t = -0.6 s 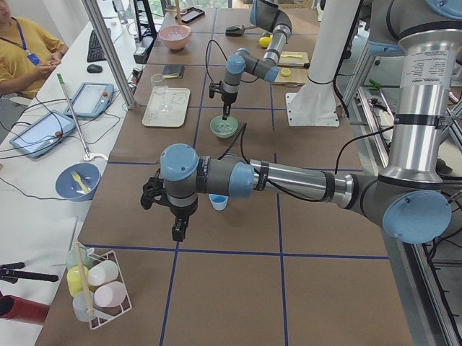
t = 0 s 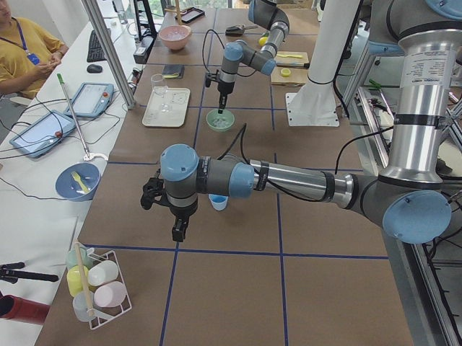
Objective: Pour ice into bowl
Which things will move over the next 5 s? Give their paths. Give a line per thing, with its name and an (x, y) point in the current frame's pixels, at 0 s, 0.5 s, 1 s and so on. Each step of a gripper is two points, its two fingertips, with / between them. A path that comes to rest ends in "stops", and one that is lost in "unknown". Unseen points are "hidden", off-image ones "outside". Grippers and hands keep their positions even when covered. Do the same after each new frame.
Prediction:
small green bowl: (220, 120) (218, 83) (216, 46) (224, 36) (228, 40) (228, 45) (229, 48) stops
robot's left gripper: (182, 237)/(190, 211) (183, 238)/(190, 212) (185, 242)/(192, 216) (184, 242)/(192, 216) (184, 241)/(192, 215) (185, 241)/(192, 215) (185, 241)/(192, 216) (185, 242)/(192, 216) (186, 243)/(193, 217) stops
robot's right gripper: (216, 104)/(216, 104) (207, 66)/(207, 66) (212, 37)/(212, 37) (225, 35)/(225, 34) (226, 40)/(226, 40) (228, 48)/(227, 48) (226, 46)/(224, 44) (220, 25)/(218, 19) (229, 9)/(229, 3) (234, 8)/(234, 2) (239, 10)/(240, 4)

